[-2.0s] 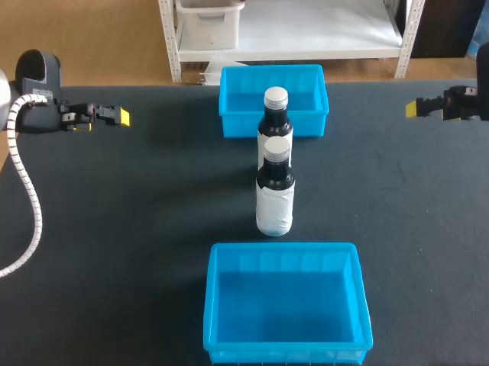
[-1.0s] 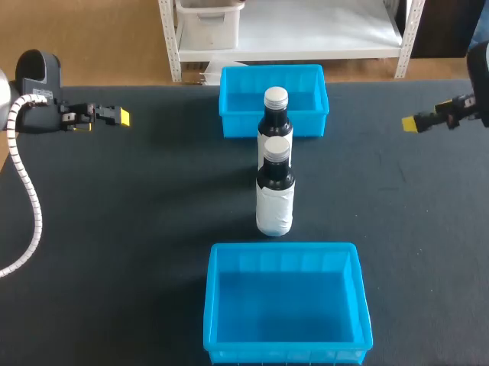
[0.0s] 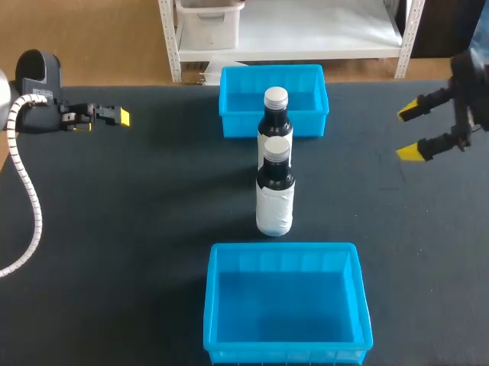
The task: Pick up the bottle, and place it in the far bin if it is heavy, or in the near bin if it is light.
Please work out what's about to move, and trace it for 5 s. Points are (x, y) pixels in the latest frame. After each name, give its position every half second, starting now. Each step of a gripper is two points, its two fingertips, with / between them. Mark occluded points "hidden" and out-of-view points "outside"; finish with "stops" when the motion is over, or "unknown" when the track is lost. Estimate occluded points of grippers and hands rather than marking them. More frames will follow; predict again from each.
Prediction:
robot's right gripper: (400, 154)/(400, 119) (362, 161)/(357, 126) (325, 172)/(321, 135) (300, 182)/(295, 146) (282, 183)/(278, 148) (270, 185)/(269, 150) (264, 187)/(265, 152) (265, 184)/(266, 153) (264, 181)/(265, 156) (264, 176)/(265, 159) (265, 176)/(266, 159)

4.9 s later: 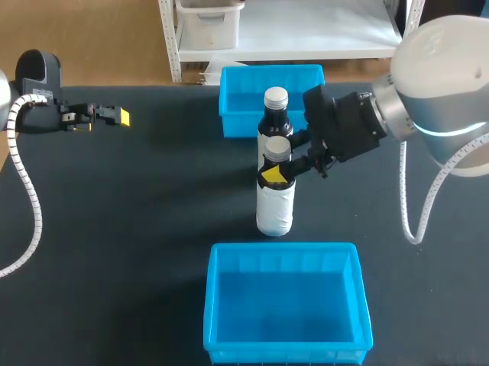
dark bottle with white label: (275, 191) (275, 191) (300, 182) (324, 174) (349, 165) (360, 137) (370, 108) (380, 79) (344, 55) (313, 48) (285, 52)
robot's right gripper: (265, 176)/(265, 159) (265, 177)/(265, 160) (265, 168)/(265, 151) (291, 155)/(292, 138) (342, 149)/(343, 132) (386, 127)/(386, 111) (405, 96)/(405, 79) (376, 63)/(376, 47) (336, 34)/(336, 20) (305, 30)/(305, 17) (275, 37)/(274, 24)

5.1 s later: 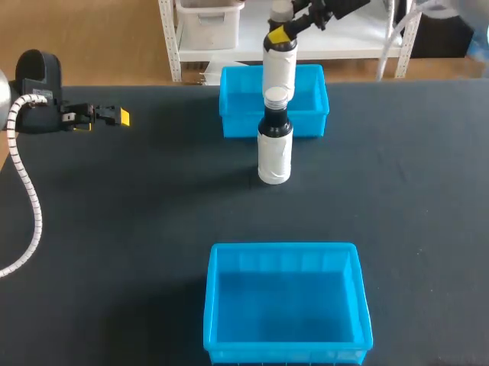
dark bottle with white label: (280, 53) (265, 59) (254, 65) (250, 70) (248, 75) (248, 79) stops
robot's right gripper: (270, 38)/(270, 25) (254, 43)/(255, 30) (242, 50)/(244, 37) (238, 55)/(240, 42) (236, 61)/(239, 48) (236, 66)/(240, 54) (236, 69)/(241, 53) (249, 69)/(257, 44) (291, 68)/(293, 47) (337, 70)/(331, 52) (342, 108)/(328, 88)

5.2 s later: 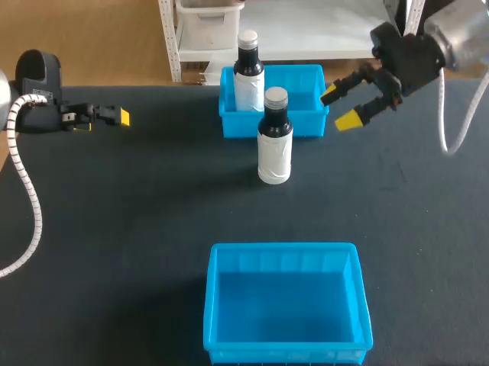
dark bottle with white label: (275, 139) (275, 139) (275, 139) (275, 139) (275, 139) (275, 139) (275, 139) (275, 139) (275, 139) (276, 137) (290, 127)
robot's right gripper: (336, 125)/(321, 103) (318, 129)/(314, 102) (300, 129)/(307, 99) (296, 127)/(301, 96) (283, 126)/(286, 96) (274, 126)/(276, 96) (269, 127)/(270, 98) (267, 126)/(268, 103) (267, 123)/(267, 107) (268, 121)/(268, 108) (279, 110)/(279, 96)

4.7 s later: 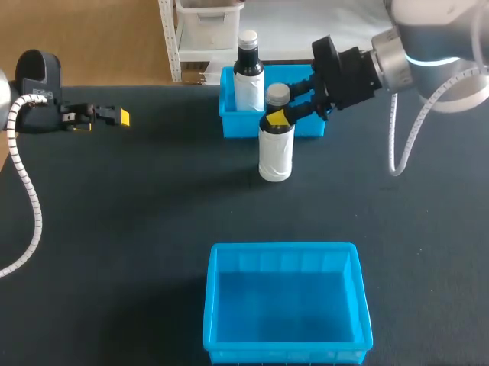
dark bottle with white label: (277, 136) (299, 120) (325, 106) (345, 90) (347, 68) (334, 50) (312, 48) (302, 59) (300, 68) (298, 75) (296, 78)
robot's right gripper: (269, 119)/(269, 105) (288, 102)/(288, 87) (319, 86)/(320, 71) (347, 73)/(348, 57) (350, 46)/(352, 30) (325, 30)/(328, 16) (304, 29)/(306, 16) (295, 40)/(296, 28) (292, 50)/(293, 39) (290, 58)/(291, 47) (289, 61)/(290, 49)

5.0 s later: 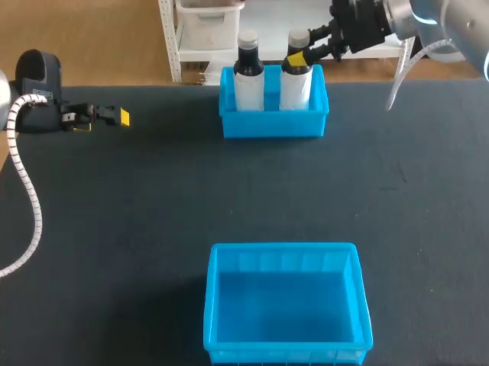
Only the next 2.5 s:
robot's right gripper: (289, 61)/(290, 49) (289, 61)/(291, 49) (289, 63)/(290, 51) (291, 70)/(293, 46) (317, 65)/(317, 41) (350, 64)/(346, 42)

